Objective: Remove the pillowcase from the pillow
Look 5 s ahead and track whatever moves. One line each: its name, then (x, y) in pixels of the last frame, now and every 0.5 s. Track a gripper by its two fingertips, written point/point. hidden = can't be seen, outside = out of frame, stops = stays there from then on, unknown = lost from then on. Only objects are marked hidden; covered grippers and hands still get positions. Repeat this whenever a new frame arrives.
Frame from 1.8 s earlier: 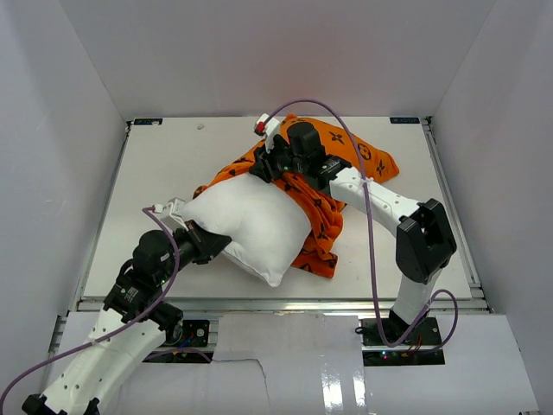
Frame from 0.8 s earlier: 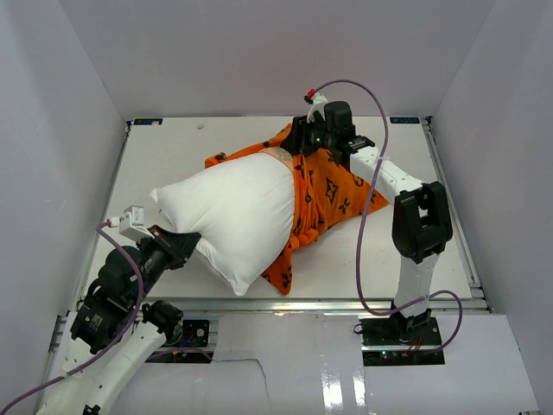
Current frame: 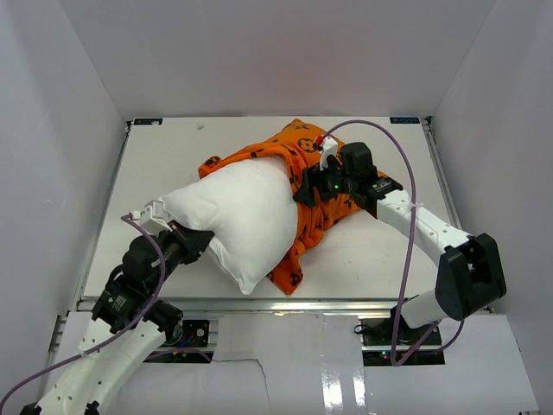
white pillow: (260, 201) (262, 197) (257, 199) (253, 197) (258, 195) (261, 195) (258, 191) (258, 188) (256, 186) (258, 195) (263, 215)
orange patterned pillowcase: (302, 179) (307, 179) (319, 183) (321, 185) (326, 183) (324, 176) (319, 171) (319, 170) (320, 175) (320, 176) (311, 172)
robot's left gripper: (211, 232)/(211, 232) (210, 213)/(210, 213) (199, 216)/(199, 216) (188, 215)/(188, 215) (188, 201)/(188, 201) (205, 215)/(205, 215) (205, 210)/(205, 210) (206, 201)/(206, 201) (210, 191)/(210, 191) (211, 208)/(211, 208) (216, 247)/(216, 247)
robot's right gripper: (294, 196)/(309, 186) (329, 166)/(329, 166) (340, 164)/(340, 164) (337, 163)/(337, 163) (342, 161)/(342, 161) (323, 156)/(340, 157) (325, 197)/(343, 190) (320, 215)/(325, 213) (342, 208)/(342, 208) (351, 196)/(351, 196) (359, 176)/(378, 177)

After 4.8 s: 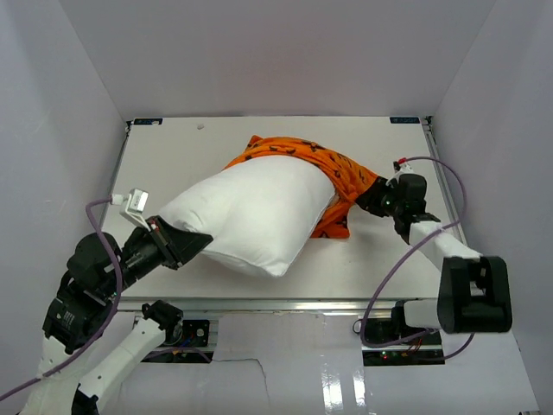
white pillow: (257, 210) (269, 219) (268, 219) (261, 209) (241, 214) (240, 215) (252, 213) (262, 208) (266, 204) (268, 201) (272, 186)
orange patterned pillowcase: (315, 176) (307, 170) (305, 173) (313, 177) (332, 203) (343, 214) (345, 205) (344, 199) (350, 196) (354, 195) (359, 190)
robot's left gripper: (212, 234)/(212, 234) (231, 254)/(231, 254) (232, 256)/(232, 256) (224, 234)/(224, 234) (169, 223)/(169, 223) (164, 220)/(164, 220) (191, 225)/(191, 225) (200, 221)/(200, 221) (204, 215)/(204, 215) (205, 213)/(205, 213) (198, 189)/(198, 189)
robot's right gripper: (355, 198)/(361, 200) (321, 156)/(342, 146) (278, 152)/(293, 134) (276, 141)/(277, 141) (329, 151)/(329, 151) (347, 146)/(356, 149) (314, 156)/(337, 152) (325, 216)/(350, 210) (331, 225)/(356, 222) (332, 233)/(353, 232) (371, 220)/(371, 220)

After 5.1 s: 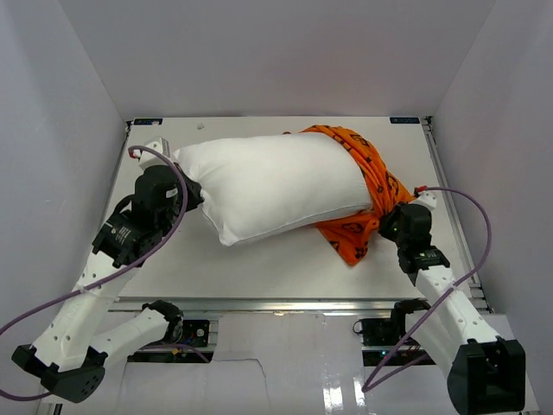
white pillow: (272, 183) (271, 181) (272, 183) (269, 201) (264, 222) (264, 222) (246, 221) (227, 228) (209, 212) (197, 183) (192, 176)
orange patterned pillowcase: (359, 189) (365, 199) (373, 199) (369, 195) (360, 185) (360, 187) (353, 190) (372, 198) (375, 193) (364, 184) (363, 184)
robot's left gripper: (195, 184)/(195, 184) (168, 162)/(168, 162) (158, 159)/(158, 159) (171, 195)/(194, 189) (237, 187)/(266, 194) (290, 216)/(301, 220) (265, 213)/(265, 213) (220, 216)/(220, 216) (210, 183)/(210, 183) (184, 153)/(184, 153) (174, 147)/(174, 147)
robot's right gripper: (382, 218)/(383, 219) (402, 217)/(402, 217) (418, 210)/(418, 210) (402, 210)/(402, 210) (396, 210)/(396, 210) (395, 210)/(395, 210) (400, 197)/(400, 197) (427, 179)/(427, 179) (430, 171)/(430, 172) (421, 178)/(421, 178) (429, 180)/(430, 180)

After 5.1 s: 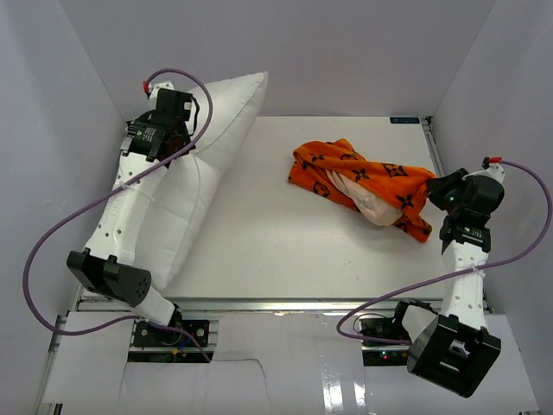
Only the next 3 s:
white pillow: (192, 175) (192, 210) (204, 192) stops
orange patterned pillowcase: (363, 184) (349, 186) stops
robot's left gripper: (176, 148)/(176, 148) (207, 175)/(207, 175) (221, 152)/(221, 152) (206, 145)/(234, 139) (254, 201)/(278, 206) (245, 223)/(264, 236) (250, 228)/(269, 244)
robot's right gripper: (429, 180)/(429, 180) (392, 213)/(392, 213) (380, 209)/(381, 209) (372, 189)/(387, 198) (339, 191)/(361, 190) (320, 228)/(342, 218) (322, 227)/(344, 217)

